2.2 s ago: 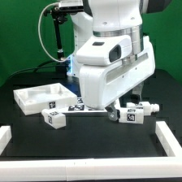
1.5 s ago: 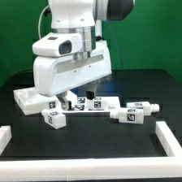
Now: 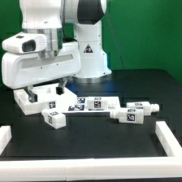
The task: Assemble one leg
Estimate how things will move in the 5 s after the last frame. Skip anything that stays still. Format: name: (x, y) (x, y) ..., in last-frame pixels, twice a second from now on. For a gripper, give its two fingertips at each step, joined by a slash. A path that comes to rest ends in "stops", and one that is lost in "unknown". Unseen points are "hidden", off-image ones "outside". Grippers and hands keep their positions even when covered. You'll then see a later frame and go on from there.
white square tabletop: (45, 98) (45, 98) (45, 98) (45, 98) (44, 98) (56, 99) (77, 99) (93, 100) (96, 105) (104, 118) (106, 124)
gripper: (35, 101)/(56, 95) (3, 91)/(26, 87) (5, 93)/(28, 89) (5, 105)/(26, 101) (11, 106)/(24, 103) (17, 104)/(19, 104) (33, 85)/(35, 85) (58, 101)/(60, 101) (58, 101)/(60, 101) (66, 122)/(68, 122) (65, 124)/(68, 124)

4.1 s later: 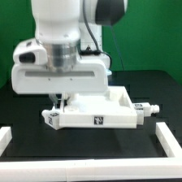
white square tabletop: (97, 107) (105, 120) (106, 125) (120, 139) (128, 142) stops
gripper: (58, 102)/(61, 102) (65, 122)/(68, 122) (66, 128)/(69, 128) (80, 145)/(82, 145) (87, 148)/(89, 148) (87, 147)/(89, 147) (75, 141)/(93, 141) (61, 118)/(91, 116) (60, 120)/(89, 116) (51, 119)/(76, 109) (43, 118)/(65, 107)

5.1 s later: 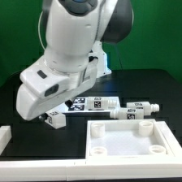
white table leg with tags: (54, 118) (54, 118) (54, 118) (54, 118) (54, 118) (54, 118) (54, 118) (69, 104) (93, 94) (119, 92) (138, 94)
gripper: (44, 118)/(65, 106) (53, 121)/(73, 111) (48, 123)/(69, 112) (45, 120)/(67, 113) (44, 120)/(66, 113) (44, 123)/(66, 117) (51, 121)/(60, 119) (68, 103)/(79, 101) (69, 101)/(80, 99) (117, 81)/(132, 79) (125, 86)/(141, 85)

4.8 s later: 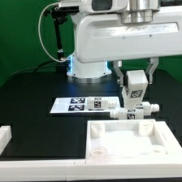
white table leg with tags: (135, 90) (143, 101) (151, 111) (158, 120) (160, 126) (161, 131) (160, 134) (159, 135) (159, 135) (158, 134) (157, 134)
gripper: (127, 85)/(143, 83) (128, 91)/(144, 91) (138, 96)/(154, 95) (154, 114)/(169, 113) (151, 117)/(166, 116) (154, 124)/(169, 123) (152, 126)/(167, 125) (141, 127)/(172, 125) (141, 128)/(176, 124) (139, 128)/(174, 124) (148, 126)/(165, 126)

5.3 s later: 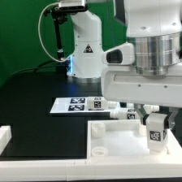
white table leg with tags: (157, 134) (157, 133) (159, 134) (160, 134) (161, 133) (160, 134) (159, 134) stops
gripper: (150, 125)/(165, 127) (153, 123)/(162, 128) (148, 121)/(168, 129) (143, 125)/(180, 127) (148, 131)/(178, 129) (154, 130)/(170, 131) (154, 129)/(162, 134) (149, 126)/(171, 135) (146, 127)/(180, 130) (146, 129)/(176, 128) (153, 128)/(169, 130)

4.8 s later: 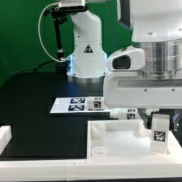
gripper: (153, 128)/(169, 129) (154, 128)/(167, 132) (160, 127)/(166, 133) (147, 127)/(176, 134) (142, 130)/(178, 131) (149, 133)/(178, 132) (151, 132)/(166, 135) (152, 130)/(158, 135) (151, 128)/(160, 138) (141, 129)/(171, 136) (143, 132)/(179, 130)

